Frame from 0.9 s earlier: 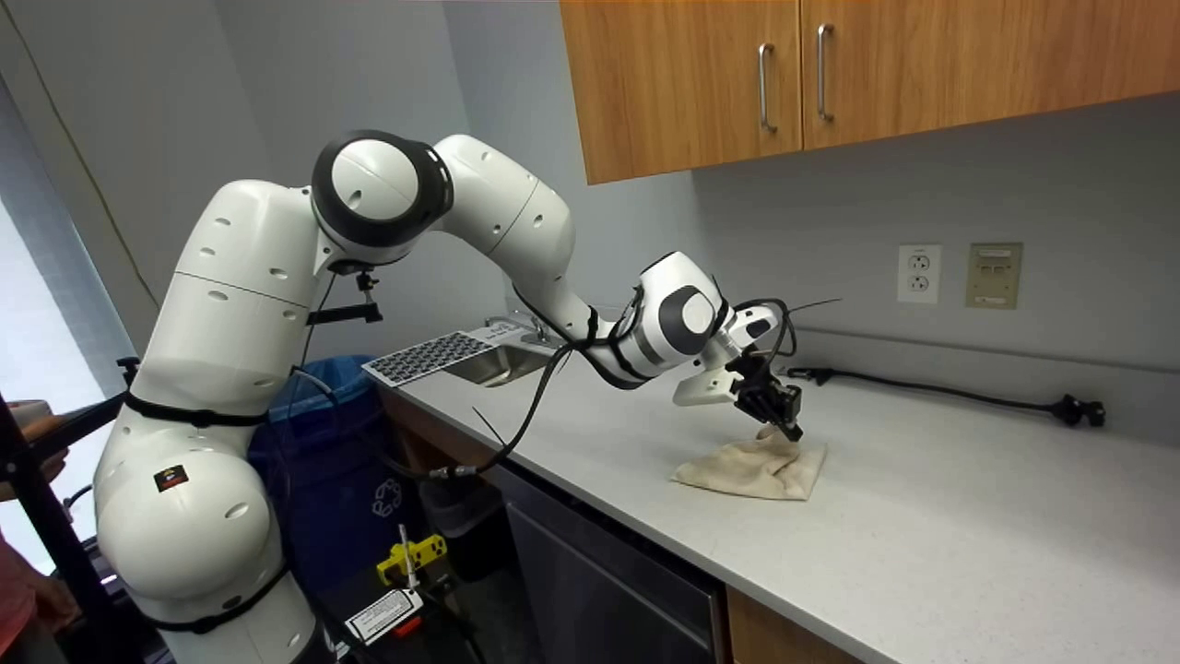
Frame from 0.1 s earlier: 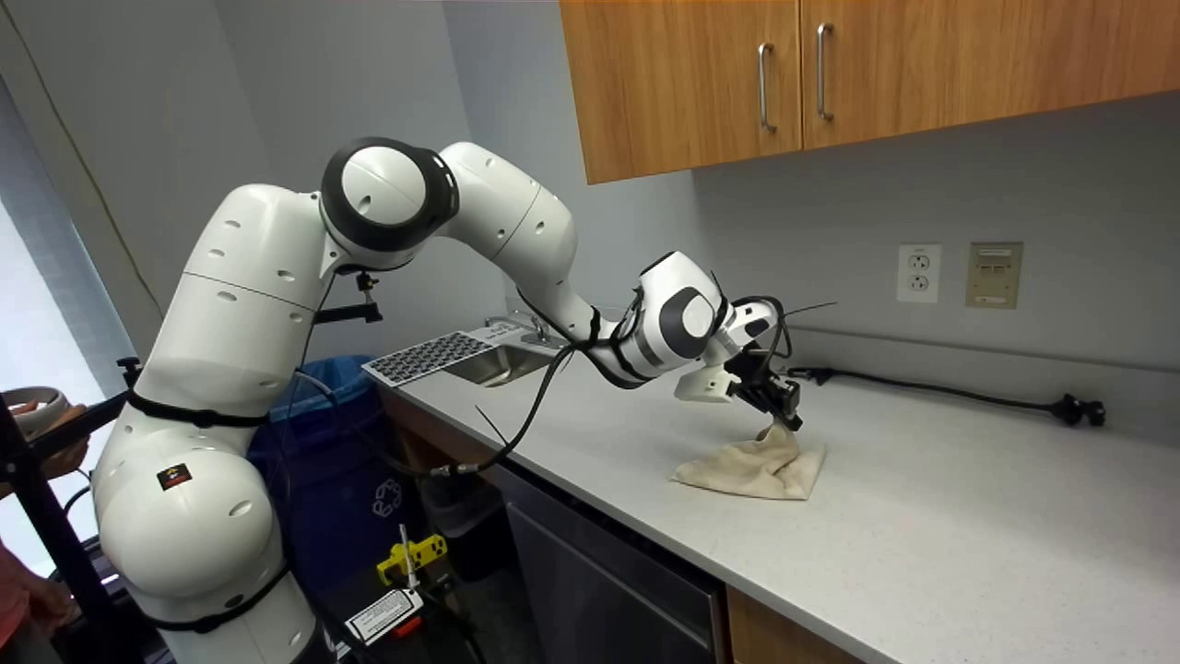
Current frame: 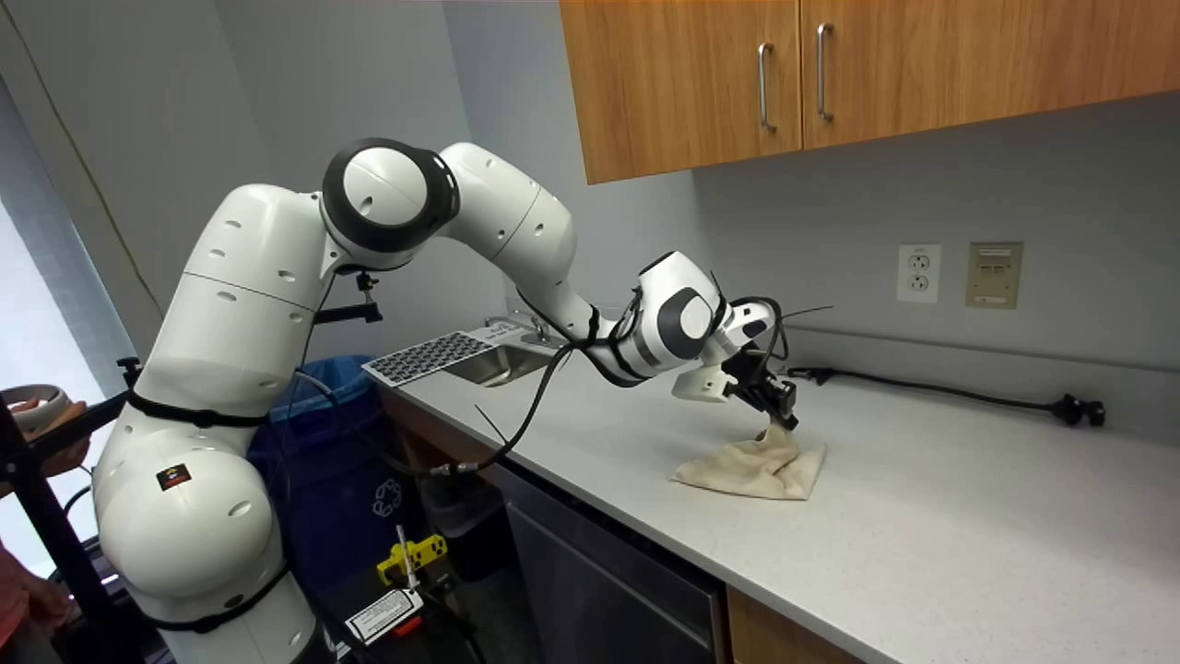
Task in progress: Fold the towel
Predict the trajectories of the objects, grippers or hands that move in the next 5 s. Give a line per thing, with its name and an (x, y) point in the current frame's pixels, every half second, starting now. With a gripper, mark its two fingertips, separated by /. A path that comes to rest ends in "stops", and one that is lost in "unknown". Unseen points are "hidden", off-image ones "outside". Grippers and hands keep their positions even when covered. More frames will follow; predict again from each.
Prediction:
gripper: (792, 425)/(791, 425) (767, 405)/(766, 405) (774, 403)/(773, 403) (766, 407)/(766, 407) (761, 384)/(760, 384) (770, 358)/(751, 355) (752, 364)/(716, 347) (728, 370)/(691, 353) (725, 367)/(686, 352) stops

